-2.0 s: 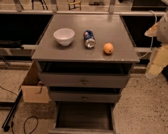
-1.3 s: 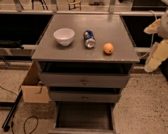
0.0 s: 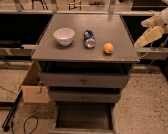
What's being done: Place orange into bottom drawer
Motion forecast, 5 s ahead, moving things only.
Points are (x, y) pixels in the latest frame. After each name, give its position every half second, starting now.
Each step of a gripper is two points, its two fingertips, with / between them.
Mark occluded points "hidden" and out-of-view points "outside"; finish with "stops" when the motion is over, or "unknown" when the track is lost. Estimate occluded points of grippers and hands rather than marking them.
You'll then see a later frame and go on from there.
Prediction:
robot gripper: (136, 47)/(141, 24) (130, 51)/(141, 31) (126, 50)/(137, 30) (123, 49)/(133, 28) (120, 51)/(130, 31) (116, 53)/(127, 33) (111, 52)/(121, 33) (108, 52)/(119, 35) (107, 52)/(117, 37) (107, 51)/(115, 39) (108, 49)/(113, 41)

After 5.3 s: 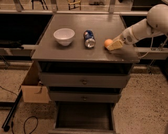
orange: (109, 44) (110, 42) (115, 43) (122, 49) (122, 50) (121, 61) (125, 86) (123, 91) (119, 99) (115, 108) (112, 110)
robot gripper: (108, 49)/(111, 42) (110, 48)/(113, 40) (115, 48)/(118, 40) (121, 55)/(125, 46) (121, 56)/(125, 47) (120, 68)/(125, 58) (124, 94)/(129, 83) (121, 98)/(127, 88) (118, 107)/(123, 97) (114, 115)/(119, 106) (112, 117)/(116, 109)

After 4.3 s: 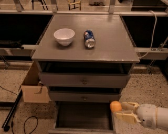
orange: (116, 107) (113, 109) (110, 108) (106, 104) (104, 104) (101, 106) (94, 113) (92, 114) (91, 113) stops
robot gripper: (115, 114)/(120, 105) (112, 116)/(117, 108) (109, 114)/(114, 106) (105, 110)/(110, 103) (103, 109)/(107, 102) (100, 112)/(104, 105) (93, 118)/(97, 113) (91, 118)/(95, 114) (90, 117)/(94, 113) stops

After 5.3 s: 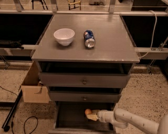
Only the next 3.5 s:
robot gripper: (88, 116)/(91, 111) (87, 116)/(91, 111) (86, 115)/(90, 111) (86, 115)/(89, 111) (86, 115)/(90, 111) (86, 115)/(90, 111) (86, 115)/(90, 111) (84, 118)/(94, 109)

